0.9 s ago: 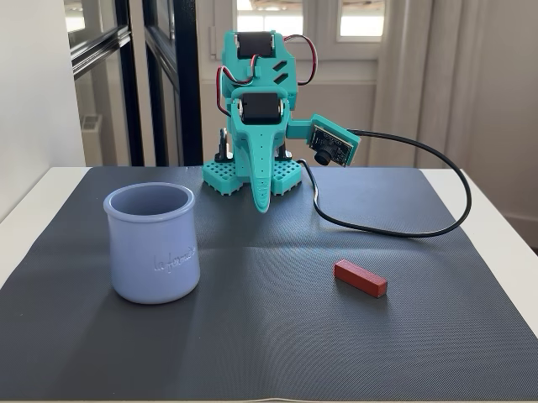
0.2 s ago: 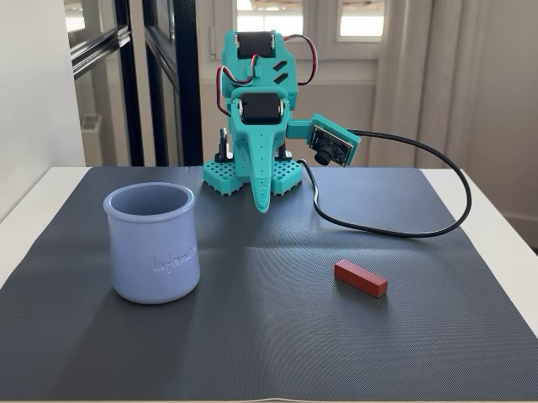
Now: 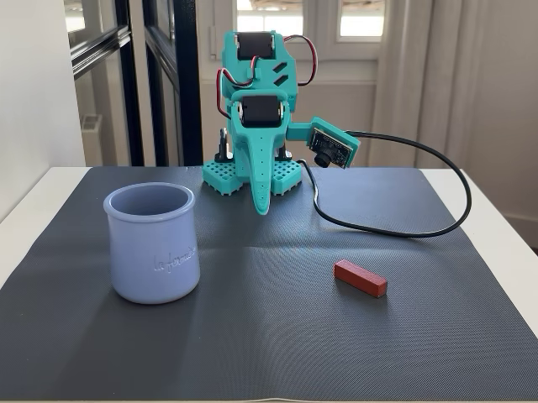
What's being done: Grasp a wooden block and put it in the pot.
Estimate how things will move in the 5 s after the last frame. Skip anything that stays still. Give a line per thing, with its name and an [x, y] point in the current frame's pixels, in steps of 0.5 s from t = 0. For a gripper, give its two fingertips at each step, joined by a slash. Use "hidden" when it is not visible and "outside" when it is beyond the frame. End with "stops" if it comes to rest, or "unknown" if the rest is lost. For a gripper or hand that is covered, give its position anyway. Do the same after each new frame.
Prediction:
red wooden block: [361, 278] [361, 278] [361, 278] [361, 278] [361, 278] [365, 277] [362, 253] [274, 198] [174, 157] hidden hidden
gripper: [262, 213]/[262, 213] [317, 198]/[317, 198] [366, 222]/[365, 222] [378, 255]/[367, 259] [377, 258]/[358, 264] [379, 286]/[360, 291] [382, 276]/[374, 278] [285, 195]/[275, 194] [166, 162]/[155, 159] [156, 167]/[136, 162] [183, 144]/[182, 143]

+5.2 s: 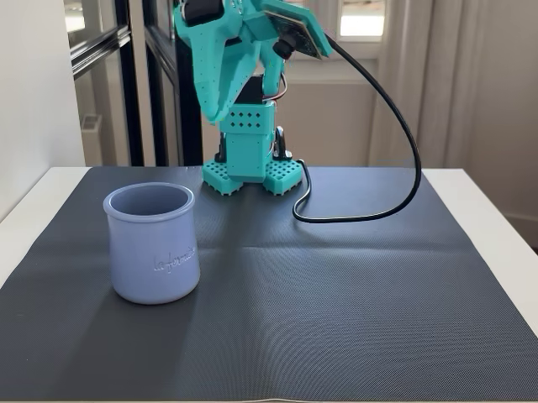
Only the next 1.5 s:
gripper: [218, 121]/[218, 121] [248, 180]/[248, 180] [241, 211]/[241, 211] [241, 209]/[241, 209]

